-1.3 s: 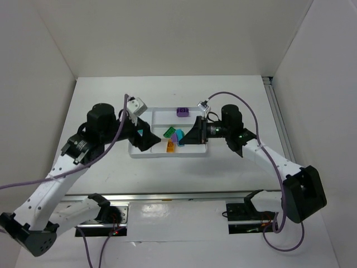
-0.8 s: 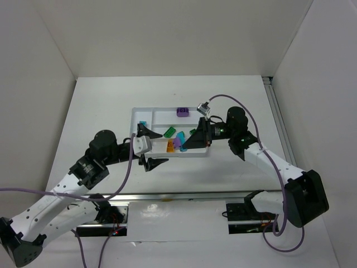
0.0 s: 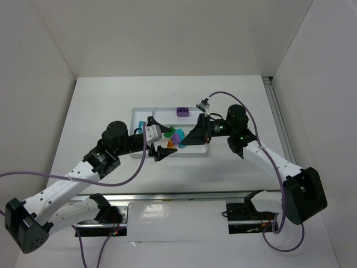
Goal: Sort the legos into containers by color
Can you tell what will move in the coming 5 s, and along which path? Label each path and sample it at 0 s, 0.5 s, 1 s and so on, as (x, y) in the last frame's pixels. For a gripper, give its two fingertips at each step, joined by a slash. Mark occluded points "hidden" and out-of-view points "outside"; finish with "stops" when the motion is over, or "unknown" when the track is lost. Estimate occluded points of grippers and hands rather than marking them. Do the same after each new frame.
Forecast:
light purple lego brick: (176, 138) (176, 138) (174, 135) (156, 127) (133, 113) (122, 106) (144, 110) (164, 115) (169, 117) stops
long teal lego brick: (181, 138) (181, 138) (184, 134) (177, 124) (158, 124) (144, 136) (141, 142) stops
robot's left gripper: (172, 130)/(177, 149) (175, 132)/(178, 144) (175, 133)/(177, 140) (153, 115)/(158, 119) (124, 111)/(130, 110) (116, 101)/(122, 99) (137, 105)/(143, 104) (166, 112)/(171, 111) (162, 113)/(177, 112) (151, 103)/(169, 102) (131, 104)/(150, 102)
robot's right gripper: (182, 142)/(181, 143) (181, 141)/(181, 142) (184, 138)/(184, 139) (186, 121)/(189, 122) (154, 131)/(159, 130) (139, 137)/(148, 135) (164, 126)/(176, 124) (211, 115)/(223, 118) (211, 116)/(228, 120) (224, 115)/(243, 121) (232, 115)/(251, 122)

